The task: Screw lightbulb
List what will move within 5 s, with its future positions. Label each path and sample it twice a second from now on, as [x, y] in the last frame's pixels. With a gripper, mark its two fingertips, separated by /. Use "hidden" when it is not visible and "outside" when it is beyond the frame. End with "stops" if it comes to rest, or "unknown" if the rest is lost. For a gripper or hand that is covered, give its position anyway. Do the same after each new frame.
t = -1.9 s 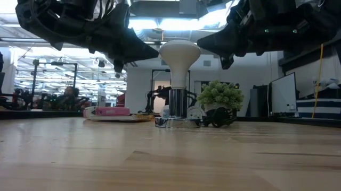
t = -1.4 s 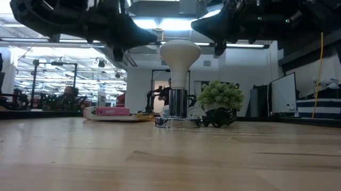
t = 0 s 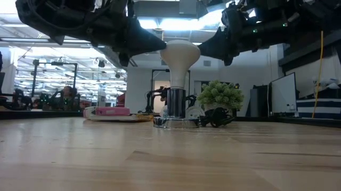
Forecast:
robot's left gripper: [165, 48]/[165, 48] [161, 60]/[161, 60] [161, 62]/[161, 62] [161, 61]/[161, 61] [146, 54]/[146, 54] [145, 41]/[145, 41] [148, 33]/[148, 33] [150, 25]/[150, 25] [150, 20]/[150, 20] [159, 33]/[159, 33] [160, 29]/[160, 29]
robot's right gripper: [194, 51]/[194, 51] [194, 43]/[194, 44] [193, 42]/[193, 43] [192, 37]/[192, 37] [197, 28]/[197, 29] [209, 29]/[209, 30] [231, 17]/[231, 18] [223, 32]/[223, 32] [206, 48]/[206, 49] [207, 53]/[207, 53] [203, 52]/[203, 52]

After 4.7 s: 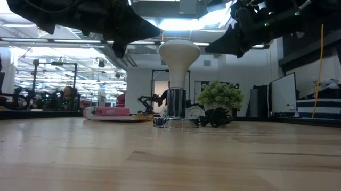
white light bulb: [179, 60] [179, 60] [179, 60] [179, 60] [179, 60] [179, 60] [179, 60] [181, 60] [184, 60] [187, 59] [189, 59]
chrome lamp socket with black cord: [176, 112] [176, 112] [176, 112] [176, 112] [176, 112] [176, 112] [176, 112] [178, 113] [182, 113] [186, 113] [187, 113]
robot's left gripper: [159, 33]/[159, 33] [160, 28]/[160, 28] [160, 38]/[160, 38] [160, 35]/[160, 35] [160, 32]/[160, 32] [163, 44]/[163, 44] [162, 47]/[162, 47] [160, 52]/[160, 52] [159, 52]/[159, 52] [160, 33]/[160, 33] [168, 34]/[168, 34]
robot's right gripper: [206, 50]/[206, 50] [201, 56]/[201, 56] [201, 57]/[201, 57] [200, 63]/[200, 63] [199, 58]/[199, 59] [198, 58]/[199, 58] [199, 57]/[199, 57] [201, 52]/[201, 52] [205, 70]/[205, 70] [210, 55]/[210, 55] [205, 53]/[205, 53]

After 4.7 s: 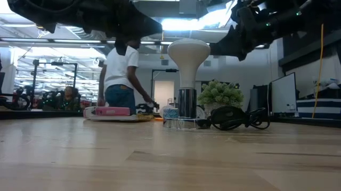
robot's left gripper: [162, 29]/[162, 29] [175, 40]/[175, 40] [176, 46]/[176, 46] [174, 51]/[174, 51] [171, 56]/[171, 56] [169, 60]/[169, 60] [162, 32]/[162, 32] [171, 31]/[171, 31] [172, 43]/[172, 43] [170, 48]/[170, 48] [170, 51]/[170, 51]
robot's right gripper: [207, 52]/[208, 52] [205, 53]/[205, 53] [205, 55]/[205, 56] [206, 56]/[206, 57] [211, 54]/[211, 54] [212, 55]/[212, 55] [221, 40]/[221, 40] [213, 48]/[213, 48] [207, 53]/[207, 54] [207, 54]/[207, 54] [207, 51]/[207, 51]

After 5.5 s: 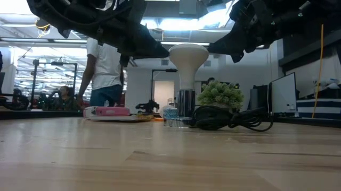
robot's left gripper: [168, 55]/[168, 55] [167, 58]/[167, 58] [163, 46]/[163, 46] [169, 46]/[169, 46] [169, 54]/[169, 54] [166, 56]/[166, 56] [165, 57]/[165, 57] [162, 36]/[162, 36] [169, 45]/[169, 45] [170, 51]/[170, 51] [168, 56]/[168, 56]
robot's right gripper: [209, 49]/[209, 50] [208, 44]/[208, 44] [209, 34]/[209, 35] [204, 54]/[204, 54] [204, 55]/[204, 55] [205, 52]/[205, 53] [206, 47]/[206, 48] [215, 34]/[215, 34] [203, 50]/[203, 50] [203, 51]/[203, 52] [206, 45]/[205, 46]

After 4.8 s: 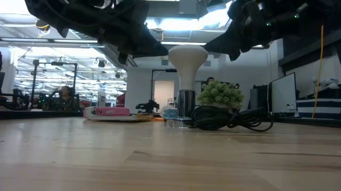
robot's left gripper: [168, 54]/[168, 54] [167, 58]/[167, 58] [164, 35]/[164, 35] [170, 40]/[170, 40] [171, 51]/[171, 51] [168, 54]/[168, 54] [168, 55]/[168, 55] [167, 36]/[167, 36] [172, 50]/[172, 50] [174, 52]/[174, 52] [168, 62]/[168, 62]
robot's right gripper: [204, 48]/[204, 49] [204, 41]/[204, 42] [210, 30]/[210, 30] [205, 49]/[205, 49] [204, 52]/[204, 52] [205, 47]/[205, 48] [203, 37]/[203, 37] [206, 29]/[206, 29] [202, 52]/[202, 53] [201, 54]/[202, 55] [202, 50]/[202, 50]

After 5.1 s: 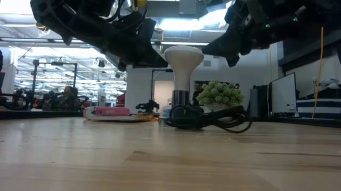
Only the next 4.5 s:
robot's left gripper: [167, 65]/[167, 65] [161, 67]/[161, 67] [157, 45]/[157, 45] [165, 45]/[165, 45] [165, 49]/[165, 49] [164, 54]/[164, 54] [163, 52]/[163, 52] [160, 29]/[160, 29] [165, 55]/[165, 55] [165, 58]/[165, 58]
robot's right gripper: [203, 51]/[203, 51] [203, 46]/[203, 47] [204, 41]/[205, 42] [202, 53]/[202, 53] [203, 56]/[203, 57] [199, 63]/[199, 63] [200, 64]/[200, 64] [212, 50]/[212, 51] [205, 59]/[205, 59] [205, 58]/[205, 59]

